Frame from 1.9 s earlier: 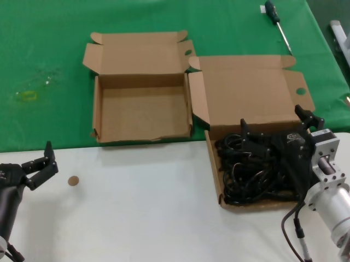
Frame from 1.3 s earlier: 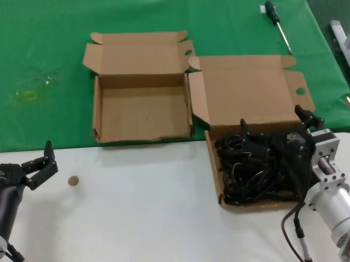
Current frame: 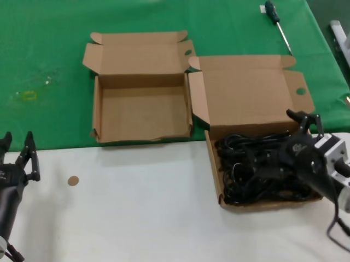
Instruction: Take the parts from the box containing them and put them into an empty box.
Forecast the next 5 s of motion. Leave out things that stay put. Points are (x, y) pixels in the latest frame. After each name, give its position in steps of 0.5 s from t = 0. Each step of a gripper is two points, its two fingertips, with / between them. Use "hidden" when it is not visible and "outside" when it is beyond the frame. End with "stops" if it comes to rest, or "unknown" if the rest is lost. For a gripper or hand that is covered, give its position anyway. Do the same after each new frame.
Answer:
black bundled power cord: (264, 175) (264, 175) (264, 175) (264, 174) (263, 173) (264, 171) (264, 165) (262, 160) (243, 148) (198, 125) (153, 102)
robot's left gripper: (15, 124)/(41, 123) (25, 122)/(32, 122) stops
robot's right gripper: (254, 141)/(301, 106) (274, 157)/(292, 101) (284, 175)/(272, 116) (289, 178)/(268, 126) (282, 176)/(265, 129) (278, 167)/(266, 134) (277, 161)/(271, 147) (275, 155)/(272, 148) (268, 134)/(266, 127) (213, 105)/(212, 97) (166, 92)/(165, 84)

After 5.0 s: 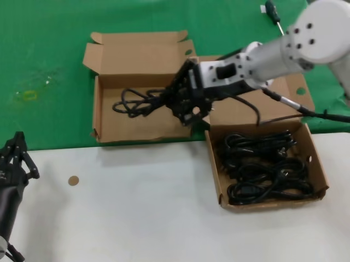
black bundled power cord: (153, 102) (144, 101) (134, 100) (136, 105) (139, 111) (140, 114) (141, 115) stops
robot's left gripper: (26, 122)/(31, 122) (26, 122)/(31, 122) (26, 122)/(31, 122) (26, 122)/(31, 122) (26, 122)/(31, 122) (25, 122)/(32, 122) (19, 123)/(37, 123) (6, 126)/(48, 126) outside/(55, 129) outside/(57, 130) outside/(57, 131)
robot's right gripper: (166, 92)/(165, 84) (142, 88)/(140, 80) (137, 87)/(136, 80) (143, 90)/(141, 83) (146, 93)/(143, 80) (147, 102)/(141, 70) (137, 111)/(141, 66) (143, 113)/(167, 67) (170, 111)/(208, 75) (213, 112)/(262, 90) (256, 116)/(311, 105)

